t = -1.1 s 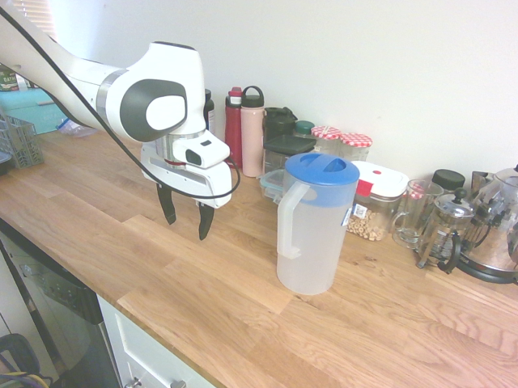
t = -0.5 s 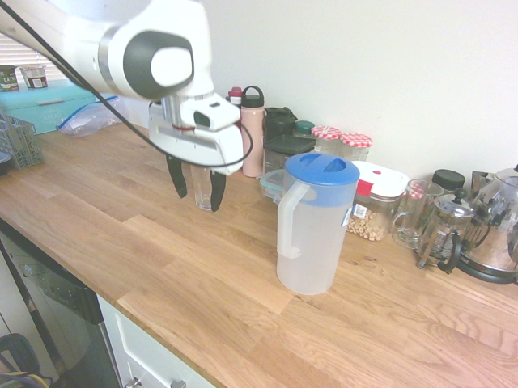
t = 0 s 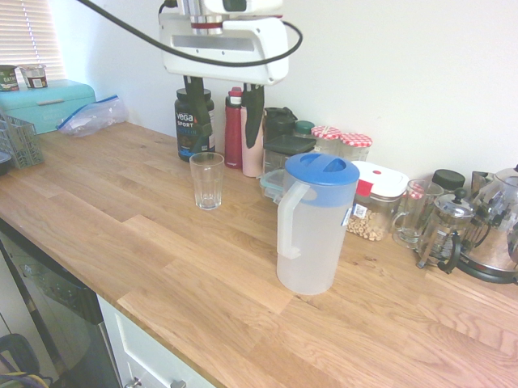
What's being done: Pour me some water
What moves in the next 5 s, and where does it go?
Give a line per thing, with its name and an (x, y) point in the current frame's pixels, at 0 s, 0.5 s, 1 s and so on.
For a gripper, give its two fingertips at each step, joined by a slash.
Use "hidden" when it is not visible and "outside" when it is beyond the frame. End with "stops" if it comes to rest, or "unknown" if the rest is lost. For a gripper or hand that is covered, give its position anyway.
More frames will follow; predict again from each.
clear plastic pitcher with blue lid: (314, 223) (314, 223) (314, 223) (314, 223) (311, 218) (307, 209) (302, 200) (263, 158) (225, 157) (225, 166) (213, 163)
gripper: (257, 141)/(217, 131) (286, 166)/(244, 151) (309, 207)/(268, 189) (317, 222)/(276, 204) (305, 224)/(283, 214) (296, 219)/(291, 217) (288, 202)/(283, 200) (245, 144)/(240, 144) (214, 138)/(209, 138) (220, 138)/(215, 138) (206, 128)/(201, 129)

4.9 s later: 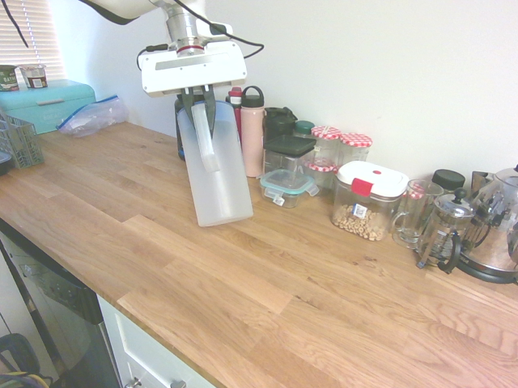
clear plastic pitcher with blue lid: (214, 163) (206, 164) (206, 170) (215, 175) (218, 175) (212, 155) (212, 159) (234, 191) (273, 188) (295, 203) (309, 216)
gripper: (208, 130)/(203, 131) (201, 123)/(196, 124) (203, 129)/(198, 130) (209, 136)/(204, 137) (214, 140)/(209, 141) (210, 131)/(205, 131) (204, 118)/(198, 118) (222, 169)/(216, 168) (253, 175)/(248, 174) (272, 192)/(267, 190) (285, 205)/(281, 202)

